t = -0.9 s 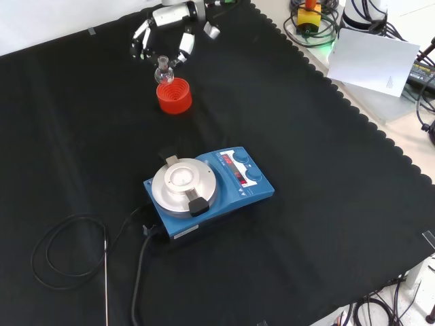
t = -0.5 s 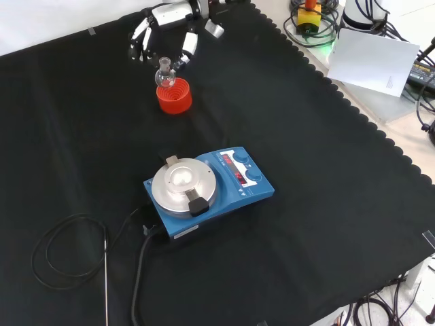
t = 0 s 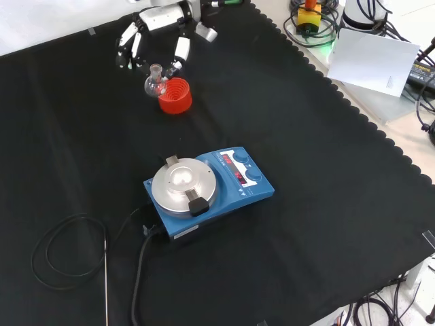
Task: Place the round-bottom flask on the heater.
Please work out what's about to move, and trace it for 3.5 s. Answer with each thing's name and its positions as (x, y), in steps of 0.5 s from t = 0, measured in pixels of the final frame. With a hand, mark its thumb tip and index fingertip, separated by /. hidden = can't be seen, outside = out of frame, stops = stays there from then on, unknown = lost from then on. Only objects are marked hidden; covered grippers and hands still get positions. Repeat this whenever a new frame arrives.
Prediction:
glass round-bottom flask: (155, 82) (153, 106) (171, 134) (174, 146) (178, 158) (181, 167) (182, 169) (183, 171)
five-fingered robot hand: (162, 79)/(149, 73) (162, 100)/(142, 92) (181, 129)/(157, 122) (186, 141)/(160, 137) (190, 152)/(163, 150) (193, 158)/(168, 160) (195, 160)/(173, 163) (196, 162)/(177, 166)

